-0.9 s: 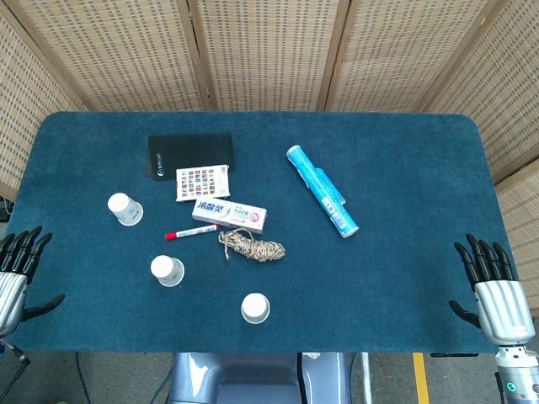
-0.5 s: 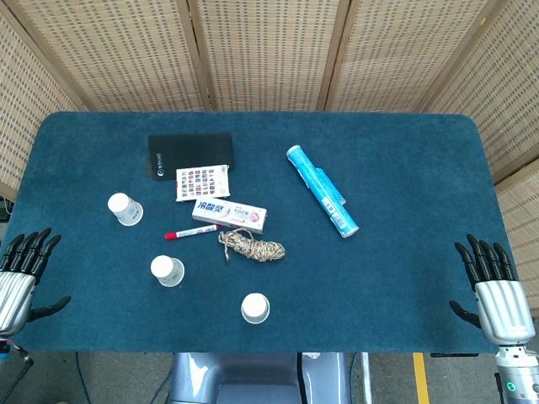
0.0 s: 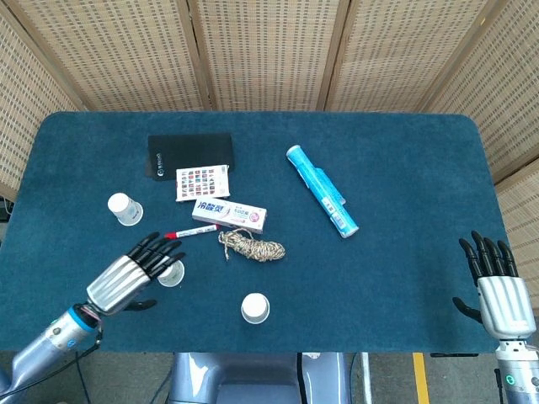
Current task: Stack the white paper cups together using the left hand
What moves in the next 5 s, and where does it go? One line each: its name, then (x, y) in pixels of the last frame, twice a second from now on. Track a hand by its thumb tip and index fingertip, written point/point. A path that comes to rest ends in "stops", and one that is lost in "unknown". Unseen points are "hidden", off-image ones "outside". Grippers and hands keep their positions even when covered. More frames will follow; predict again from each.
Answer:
white paper cup: (255, 308) (255, 308) (255, 308) (248, 303) (207, 267) (180, 255) (168, 258) (162, 260) (159, 263) (165, 269) (166, 270)
left robot hand: (157, 302)/(185, 254) (213, 306)/(260, 277) (235, 312)/(270, 293) (238, 307)/(264, 291) (195, 275)/(218, 251) (168, 264)/(186, 237) (156, 267)/(174, 241) (150, 269)/(168, 243) (143, 273)/(169, 237) (127, 244)/(149, 189) (119, 225)/(130, 171)
right robot hand: (453, 298)/(460, 239) (458, 293)/(466, 234) (460, 292)/(469, 233) (460, 292)/(470, 234) (456, 295)/(464, 236) stops

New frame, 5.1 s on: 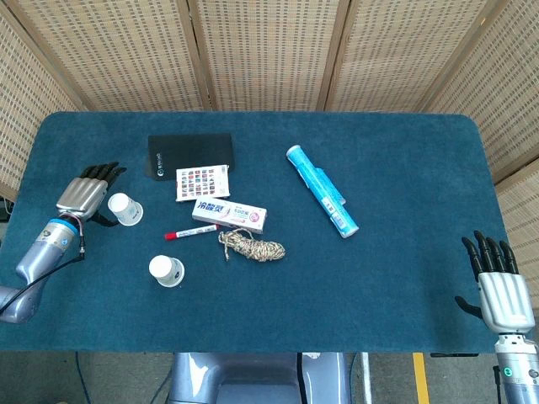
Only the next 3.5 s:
white paper cup: (125, 210) (125, 210) (123, 206) (128, 203) (149, 259) (150, 262) (155, 265) (164, 268)
left robot hand: (118, 222)/(126, 169) (122, 221)/(126, 182) (124, 215)/(124, 192) (129, 212)/(130, 193) (147, 271)/(157, 249) (147, 274)/(157, 252) (150, 278)/(164, 249) (147, 284)/(176, 227)

